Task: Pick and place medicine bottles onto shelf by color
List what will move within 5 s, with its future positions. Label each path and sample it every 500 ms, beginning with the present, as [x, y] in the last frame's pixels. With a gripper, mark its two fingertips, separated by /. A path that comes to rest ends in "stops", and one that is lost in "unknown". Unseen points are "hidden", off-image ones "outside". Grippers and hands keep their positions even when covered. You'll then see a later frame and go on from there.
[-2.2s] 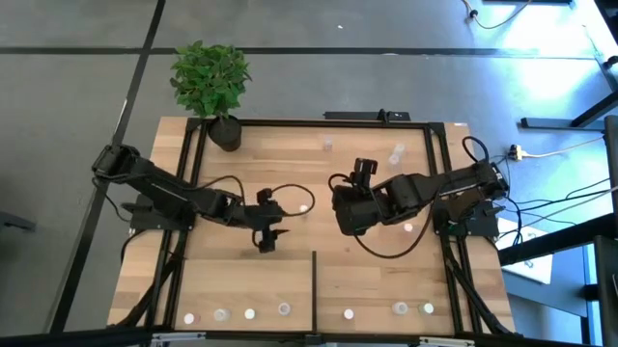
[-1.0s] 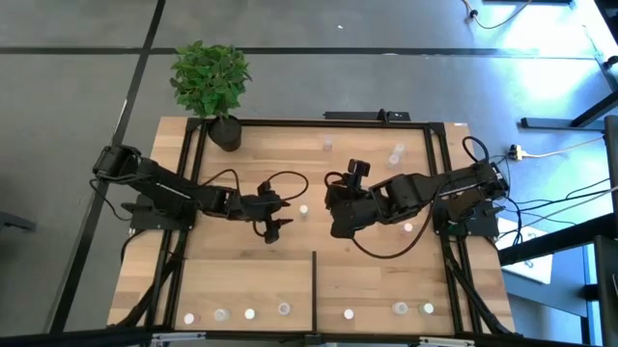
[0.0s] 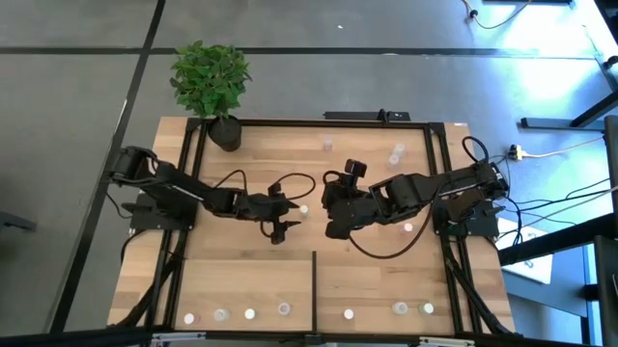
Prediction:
white-capped medicine bottle: [304, 211] [304, 211] [304, 211] [304, 211] [304, 211] [303, 210] [303, 212] [302, 214] [297, 218] [288, 224] [277, 239]
robot's left gripper: [299, 208]/[301, 222] [298, 201]/[301, 215] [298, 202]/[301, 216] [302, 203]/[304, 216] [305, 203]/[307, 216] [305, 204]/[307, 216] [305, 207]/[307, 213] [305, 211]/[306, 217] [303, 213]/[304, 219] [293, 220]/[294, 227] [282, 235]/[282, 242]

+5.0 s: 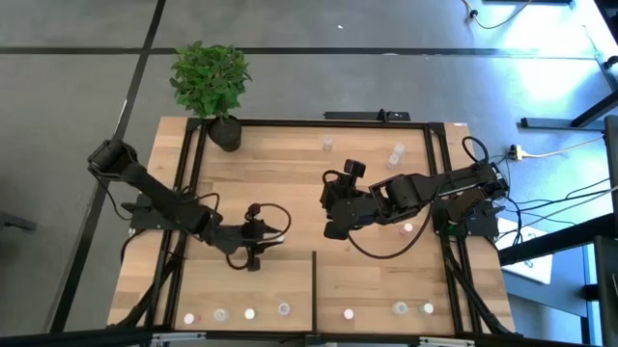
white-capped medicine bottle: [277, 239] [266, 256] [255, 274] [251, 277] [250, 276] [249, 276] [249, 276] [249, 275] [250, 273] [248, 277] [248, 282]
robot's left gripper: [282, 235]/[282, 242] [272, 254]/[271, 262] [261, 272]/[259, 280] [254, 273]/[252, 281] [254, 274]/[252, 281] [254, 274]/[251, 282] [254, 274]/[251, 281] [254, 273]/[251, 281] [255, 271]/[253, 278] [251, 276]/[249, 283] [253, 280]/[250, 288]
robot's right gripper: [321, 200]/[326, 185] [321, 200]/[326, 185] [321, 200]/[326, 185] [321, 200]/[326, 185] [320, 201]/[325, 185] [324, 257]/[317, 241] stops

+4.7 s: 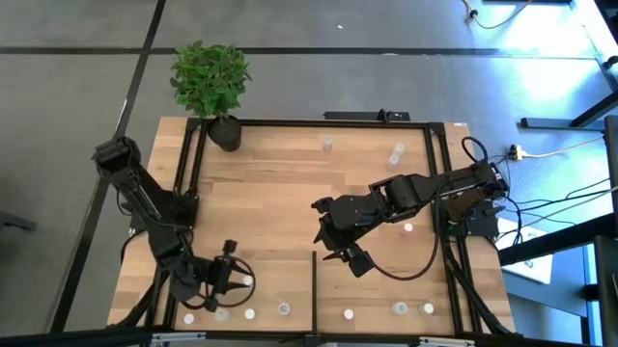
robot's left gripper: [251, 277]/[249, 285] [252, 281]/[250, 289] [253, 282]/[251, 290] [253, 282]/[251, 290] [254, 284]/[252, 292] [253, 287]/[251, 294] [253, 286]/[251, 294] [253, 287]/[251, 295] [253, 284]/[250, 297] stops

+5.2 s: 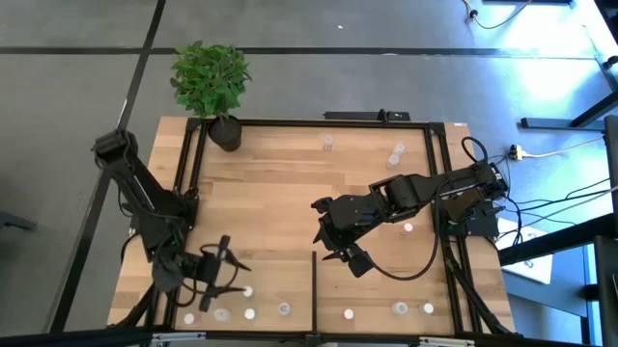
robot's left gripper: [251, 272]/[246, 289] [268, 240]/[266, 257] [271, 228]/[270, 243] [268, 235]/[266, 250] [268, 235]/[266, 251] [268, 235]/[266, 251] [268, 235]/[266, 251] [267, 241]/[263, 257] stops
robot's right gripper: [323, 260]/[314, 244] [323, 260]/[314, 244] [318, 261]/[310, 245] [317, 254]/[312, 237] [347, 259]/[346, 242] [354, 291]/[352, 276] [356, 301]/[357, 287] [356, 306]/[356, 293] [354, 304]/[353, 295] [354, 307]/[352, 290] [354, 317]/[348, 300]

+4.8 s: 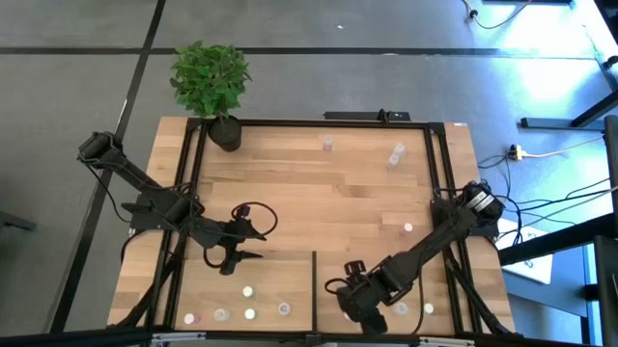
robot's left gripper: [266, 241]/[262, 256] [266, 241]/[262, 256] [266, 241]/[262, 256] [265, 240]/[261, 256] [265, 240]/[261, 256] [265, 240]/[261, 256] [264, 240]/[261, 255] [264, 240]/[261, 255] [259, 247]/[255, 262] [256, 252]/[251, 267] [260, 233]/[258, 249]
robot's right gripper: [355, 313]/[350, 296] [354, 320]/[347, 304] [352, 321]/[345, 305] [349, 323]/[342, 308] [346, 319]/[341, 306] [342, 314]/[341, 308] [338, 306]/[337, 299] [346, 289]/[346, 281] [340, 255]/[340, 247] [307, 223]/[307, 215] [288, 223]/[288, 216]

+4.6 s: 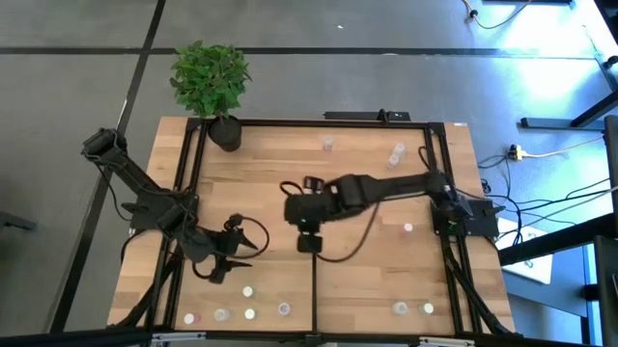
robot's left gripper: [257, 249]/[253, 265] [260, 233]/[259, 249] [259, 233]/[259, 249] [259, 235]/[257, 251] stops
robot's right gripper: [296, 223]/[297, 215] [285, 225]/[285, 219] [280, 234]/[279, 228] [274, 233]/[273, 227] [276, 235]/[275, 229] [276, 236]/[274, 229] [276, 235]/[275, 229] [275, 236]/[274, 230] [277, 239]/[274, 227] [277, 238]/[275, 225] [279, 237]/[277, 223]

